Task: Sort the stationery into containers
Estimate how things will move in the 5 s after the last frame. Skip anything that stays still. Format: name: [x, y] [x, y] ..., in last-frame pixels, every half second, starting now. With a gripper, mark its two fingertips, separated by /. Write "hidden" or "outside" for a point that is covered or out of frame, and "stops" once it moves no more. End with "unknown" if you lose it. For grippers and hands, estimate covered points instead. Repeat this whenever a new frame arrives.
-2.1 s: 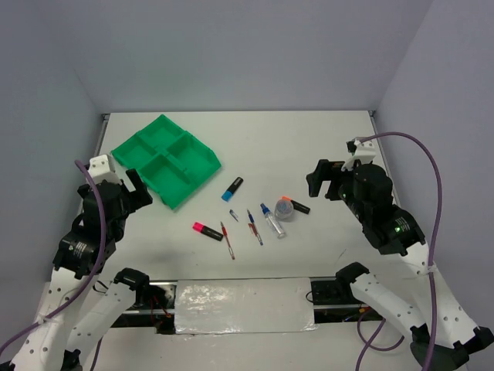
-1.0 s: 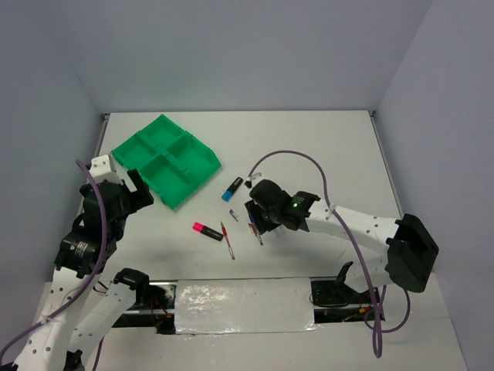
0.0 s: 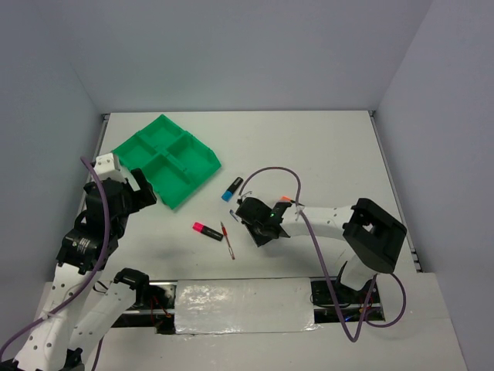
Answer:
blue pen: hidden hidden hidden [264, 232] [264, 232] [276, 221] [296, 204] [301, 209] [299, 211] stops
robot's left gripper: [120, 193]/[149, 184] [121, 193]/[149, 184] [120, 193]/[149, 184] [120, 192]/[149, 184] [120, 192]/[149, 184] [158, 190]/[184, 181] [216, 202]/[238, 190] [228, 215]/[245, 206] [227, 219]/[242, 211] [230, 217]/[240, 211] [234, 214]/[236, 213]
robot's right gripper: [258, 241]/[263, 238] [266, 238]/[267, 237] [269, 243]/[274, 240] [261, 240]/[270, 235] [264, 232]/[264, 232] [267, 206]/[267, 206] [298, 207]/[298, 207] [302, 211]/[302, 211] stops

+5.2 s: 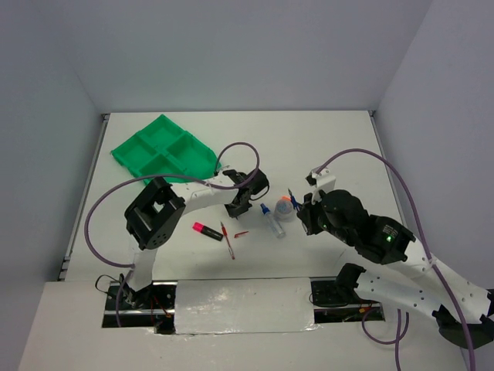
blue pen: [298, 211] [286, 217] [263, 227] [248, 225] [246, 222] [244, 219] stops
blue pen cap: [234, 216] [236, 208] [239, 192] [239, 187] stops
robot's left gripper: [234, 214]/[236, 213] [234, 214]/[236, 214] [238, 185]/[240, 184] [239, 192]/[241, 191] [239, 189]/[241, 189] stops
robot's right gripper: [299, 213]/[299, 213] [297, 215]/[297, 215] [260, 235]/[260, 235] [249, 226]/[249, 226] [247, 226]/[247, 226] [244, 220]/[244, 220] [245, 217]/[245, 217] stops

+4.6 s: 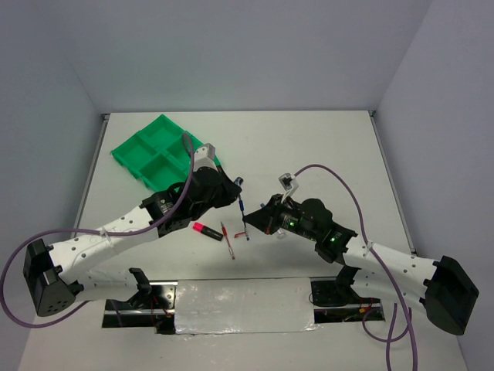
blue pen: [243, 216] [243, 215] [242, 214] [243, 215] [243, 214] [242, 213] [241, 207] [240, 196] [237, 188] stops
blue pen cap: [239, 185] [238, 185] [236, 185] [235, 185] [236, 185] [236, 185] [236, 184] [235, 175] [235, 169] stops
robot's left gripper: [237, 189]/[239, 188] [238, 188]/[240, 187] [235, 185]/[237, 184] [235, 186]/[237, 186] [235, 187]/[237, 187] [236, 188]/[237, 187] [236, 188]/[238, 188] [236, 178]/[238, 178] [236, 171]/[237, 172] [237, 173]/[239, 174] [239, 182]/[243, 184]
robot's right gripper: [244, 216]/[244, 216] [244, 215]/[244, 215] [243, 216]/[243, 216] [243, 216]/[243, 216] [243, 216]/[243, 216] [242, 215]/[242, 215] [241, 210]/[241, 210] [241, 197]/[241, 197] [238, 189]/[238, 189] stops

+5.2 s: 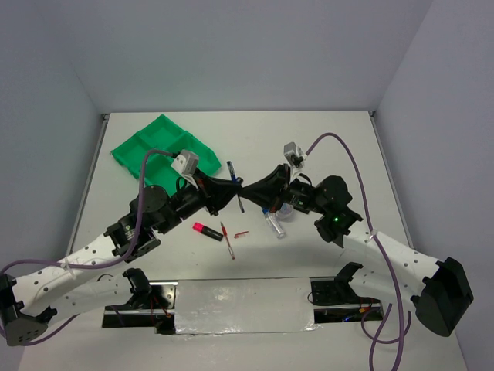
blue pen: [236, 187] [236, 193] [239, 196] [239, 195] [239, 198] [238, 197] [238, 194] [238, 186] [237, 175] stops
blue pen cap: [231, 169] [234, 175] [236, 178] [236, 177] hidden hidden hidden [235, 169] [232, 158] stops
robot's left gripper: [239, 184]/[240, 185] [239, 191]/[240, 192] [243, 193]/[244, 194] [231, 182]/[248, 199] [223, 156]/[243, 172] [231, 162]/[244, 172] [241, 170]/[242, 171] [243, 160]/[245, 161] [240, 149]/[241, 150] [242, 153]/[243, 154] [244, 152]/[245, 153]
robot's right gripper: [238, 190]/[238, 190] [235, 213]/[234, 196] [232, 205]/[232, 203] [232, 202]/[232, 201] [232, 207]/[232, 205] [231, 205]/[232, 204] [231, 204]/[231, 202] [234, 192]/[235, 190] [230, 180]/[230, 179] [232, 182]/[232, 180] [235, 180]/[234, 178]

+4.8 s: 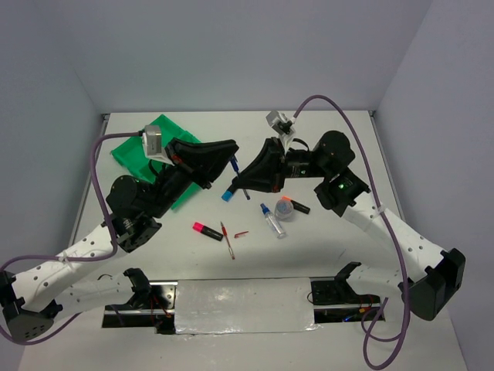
blue pen: [239, 174] [234, 181] [234, 185] [235, 181] [226, 165] [203, 148] [187, 143] [189, 153] [190, 160] stops
blue pen cap: [232, 157] [230, 164] [230, 167] [232, 162] [223, 147] [196, 134] [178, 130] [180, 141] [181, 151] stops
robot's left gripper: [242, 152]/[243, 153] [239, 152]/[240, 153] [241, 172]/[248, 176] [219, 171]/[241, 184] [193, 166]/[219, 174] [122, 195]/[155, 188] [128, 198]/[160, 194] [125, 198]/[157, 193] [127, 196]/[159, 192] [123, 196]/[154, 188] [133, 198]/[164, 190]
robot's right gripper: [233, 180]/[233, 179] [231, 186]/[230, 184] [230, 192]/[230, 191] [229, 189]/[229, 188] [224, 180]/[225, 178] [191, 145]/[192, 144] [190, 156]/[191, 155] [188, 148]/[192, 146] [188, 155]/[197, 149] [222, 173]/[237, 162] [235, 201]/[255, 189]

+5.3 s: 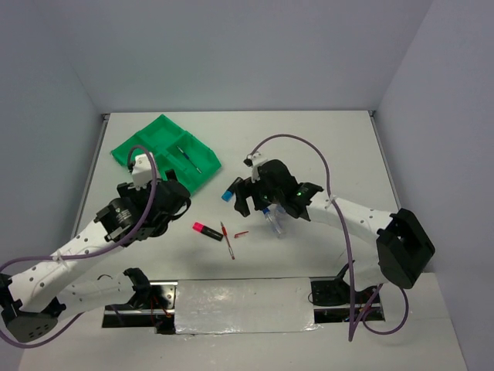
red pen cap: [241, 234] [241, 234] [241, 234] [241, 234] hidden hidden hidden [286, 175] [287, 179] [287, 183] [285, 184]
robot's left gripper: [141, 198]/[171, 190] [156, 213]/[184, 206] [147, 212]/[176, 210] [153, 210]/[181, 213] [152, 210]/[179, 214] [154, 210]/[182, 215] [159, 210]/[187, 214] [201, 230]/[226, 225] [218, 239]/[237, 232] [224, 241]/[240, 234] [222, 245]/[233, 240]
robot's right gripper: [235, 207]/[255, 195] [233, 210]/[257, 201] [237, 233]/[252, 210] [238, 247]/[241, 225] [239, 240]/[241, 226] [237, 231]/[237, 231] [252, 217]/[252, 217] [280, 171]/[280, 171] [288, 182]/[288, 182] [286, 183]/[286, 183] [284, 185]/[284, 185]

